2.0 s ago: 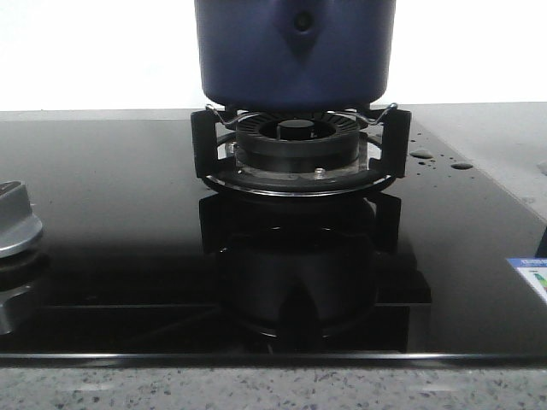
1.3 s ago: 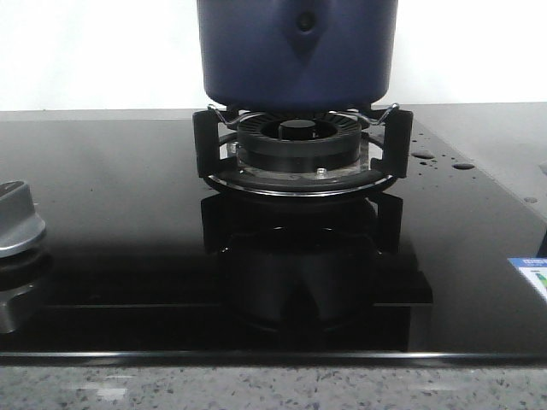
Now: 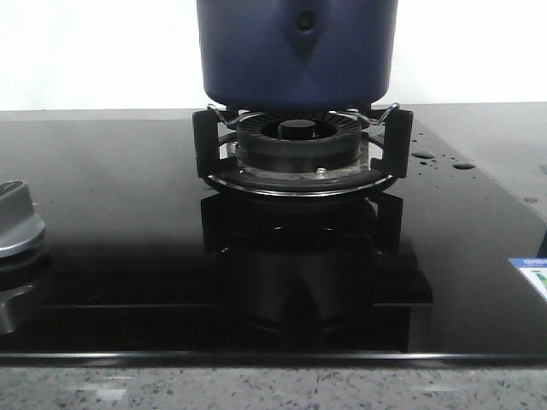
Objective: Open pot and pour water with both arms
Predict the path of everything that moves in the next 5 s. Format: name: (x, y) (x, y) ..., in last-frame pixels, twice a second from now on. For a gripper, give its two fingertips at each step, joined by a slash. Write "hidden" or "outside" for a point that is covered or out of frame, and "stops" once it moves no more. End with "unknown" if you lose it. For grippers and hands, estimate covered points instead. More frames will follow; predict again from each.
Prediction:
light blue cup: hidden hidden hidden hidden (538, 109) (536, 106) (533, 101) (527, 60) hidden hidden hidden
right gripper: outside outside outside outside (532, 108)/(545, 99) (525, 87)/(543, 81) (513, 86)/(539, 79) (502, 37)/(533, 32) outside outside outside

